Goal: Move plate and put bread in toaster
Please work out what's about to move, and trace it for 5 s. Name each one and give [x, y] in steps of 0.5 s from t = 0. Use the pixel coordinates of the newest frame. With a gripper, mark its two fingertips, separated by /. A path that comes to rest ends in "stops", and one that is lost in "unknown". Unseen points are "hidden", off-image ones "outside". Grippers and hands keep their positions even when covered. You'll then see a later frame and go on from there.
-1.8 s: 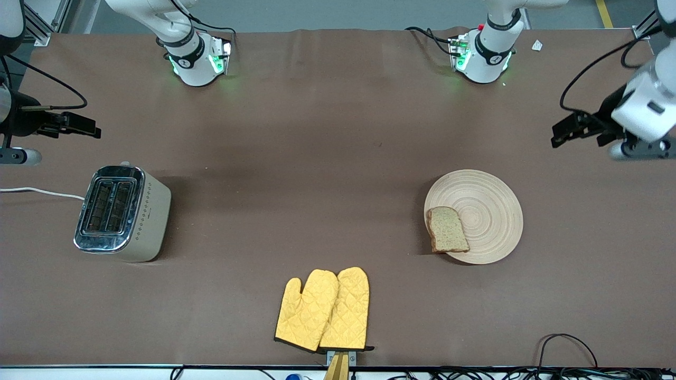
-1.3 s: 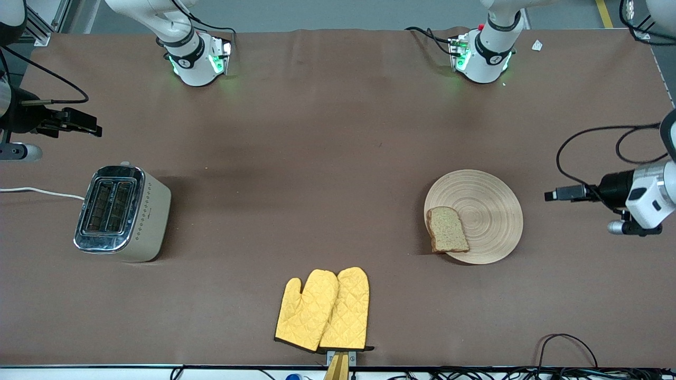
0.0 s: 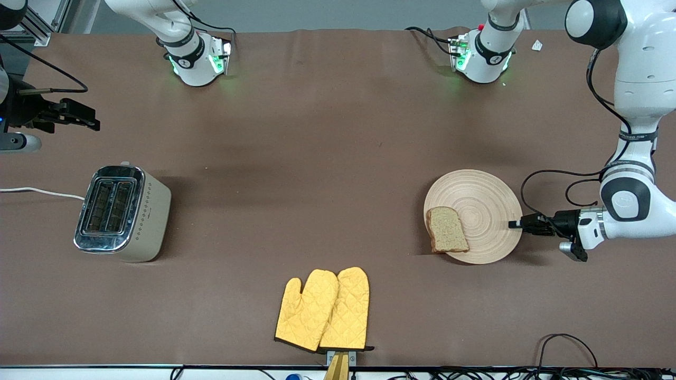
round wooden plate: [473, 216] [463, 215] [431, 213] [360, 212] [290, 205] [277, 204] stops
slice of bread: [447, 230] [435, 227] [398, 223] [326, 225] [259, 220] [245, 218] stops
robot's left gripper: [508, 225]/[514, 229] [505, 227]/[507, 229] [469, 232]/[470, 233] [395, 231]/[396, 232] [321, 215]/[323, 216] [306, 214]/[308, 215] [305, 220]/[316, 225] [357, 236]/[373, 245] [445, 230]/[463, 245] [504, 229]/[536, 250] [565, 199]/[612, 205]
robot's right gripper: [57, 129]/[98, 127] [48, 134]/[94, 132] [30, 134]/[73, 133] [64, 137]/[107, 131] [65, 137]/[107, 131] [158, 177]/[193, 173] [195, 211]/[225, 210] [209, 222]/[233, 222] [216, 226]/[229, 226] [216, 227]/[229, 227] [218, 231]/[230, 232]

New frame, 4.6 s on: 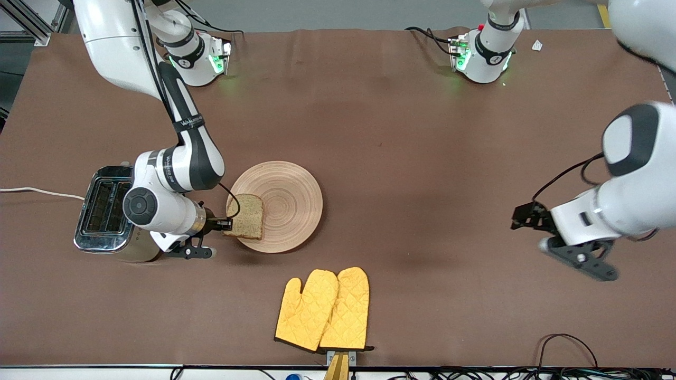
slice of bread: [244, 216] [244, 216] [244, 216] [244, 216] [245, 216] [238, 207] [231, 197] [209, 191] [147, 194] [110, 201] [100, 214]
robot's left gripper: [514, 226]/[551, 245] [572, 190]/[621, 193] [581, 181]/[628, 182] [567, 154]/[613, 155] [558, 152]/[604, 154] [566, 153]/[612, 154] stops
robot's right gripper: [216, 227]/[229, 227] [218, 232]/[230, 232] [220, 232]/[233, 232] [221, 232]/[232, 232] [225, 232]/[228, 232] [226, 232]/[227, 232] [226, 219]/[227, 219] [188, 198]/[189, 198] [114, 195]/[116, 195] [65, 195]/[67, 195] [60, 200]/[61, 200]

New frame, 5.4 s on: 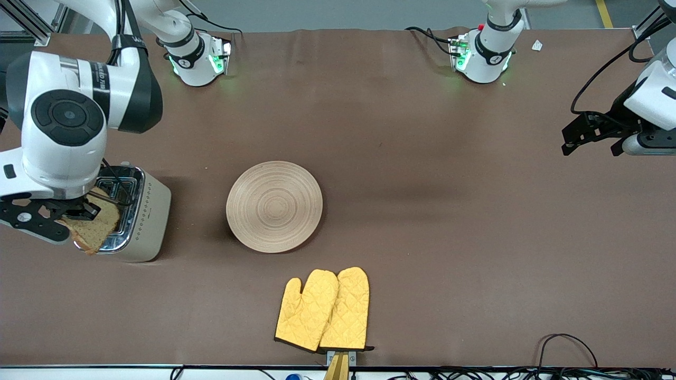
slice of bread: [93, 223] [55, 218] [86, 216] [88, 216] [88, 216] [88, 215] [90, 217] [93, 219] [97, 221] [104, 217] [101, 214]
robot's right gripper: [56, 214]/[58, 215] [21, 206]/[22, 207] [51, 200]/[51, 201] [72, 206]/[72, 207] [55, 203]/[55, 203] [56, 202]/[56, 203] [65, 204]/[65, 205] [65, 208]/[65, 208] [70, 208]/[70, 209] [79, 206]/[79, 207] [76, 198]/[76, 199]

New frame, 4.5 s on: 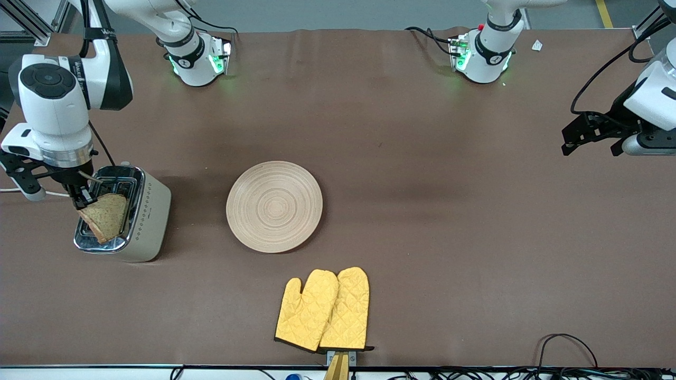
slice of bread: [105, 217] [101, 214] [102, 211] [106, 207] stops
robot's right gripper: [79, 207]/[80, 207] [75, 199]/[76, 200] [78, 191]/[81, 195] [68, 179]/[85, 201] [60, 174]/[79, 199] [52, 165]/[71, 191] [48, 167]/[70, 192] [38, 153]/[82, 169] [16, 146]/[68, 146] [4, 141]/[55, 139] [18, 140]/[63, 140]

